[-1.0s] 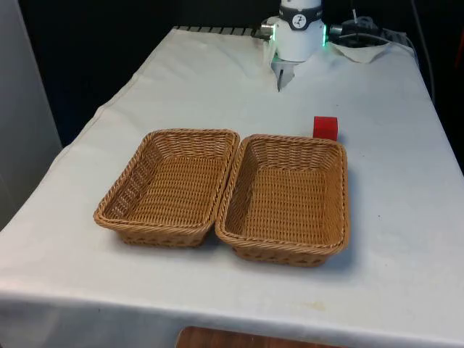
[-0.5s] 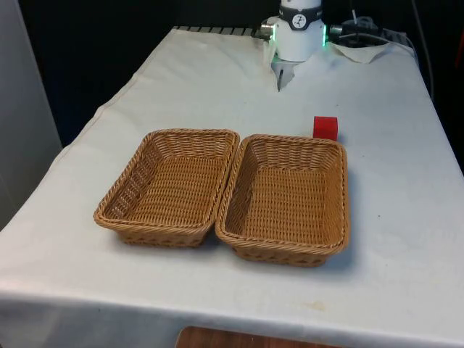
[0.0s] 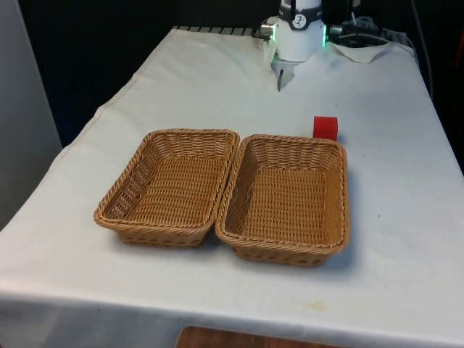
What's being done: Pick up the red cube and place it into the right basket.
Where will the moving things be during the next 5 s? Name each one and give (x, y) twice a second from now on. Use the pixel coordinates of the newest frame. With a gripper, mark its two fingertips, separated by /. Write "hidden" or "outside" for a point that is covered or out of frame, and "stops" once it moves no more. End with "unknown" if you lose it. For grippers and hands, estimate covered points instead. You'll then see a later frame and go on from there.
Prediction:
red cube: (326, 130) (326, 130) (326, 130) (326, 130) (326, 130) (326, 130) (326, 130) (326, 130) (326, 130) (328, 129) (326, 115)
black two-finger gripper: (293, 19)/(349, 19) (298, 41)/(353, 42) (305, 62)/(358, 64) (309, 83)/(360, 85) (307, 97)/(356, 98) (304, 107)/(352, 108) (304, 118)/(351, 120) (304, 128)/(350, 130) (306, 136)/(347, 138) (312, 137)/(343, 138) (311, 123)/(339, 124)

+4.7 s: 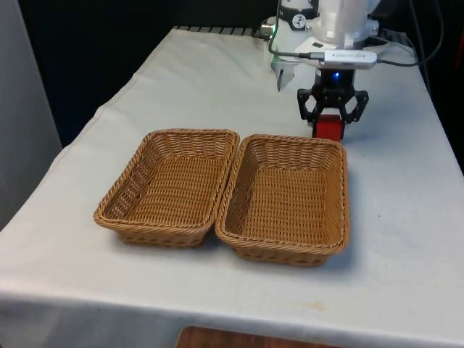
red cube: (328, 129) (324, 106) (320, 83) (311, 67) (285, 74) (259, 81) (234, 96) (209, 113) (192, 129) (186, 143) (181, 157)
black two-finger gripper: (314, 137)/(341, 138) (310, 114)/(338, 115) (305, 92)/(334, 91) (296, 75)/(326, 74) (270, 82)/(300, 82) (244, 89)/(274, 89) (219, 104)/(250, 105) (194, 121)/(225, 122) (177, 136)/(209, 138) (171, 149)/(202, 151) (165, 155)/(202, 158)

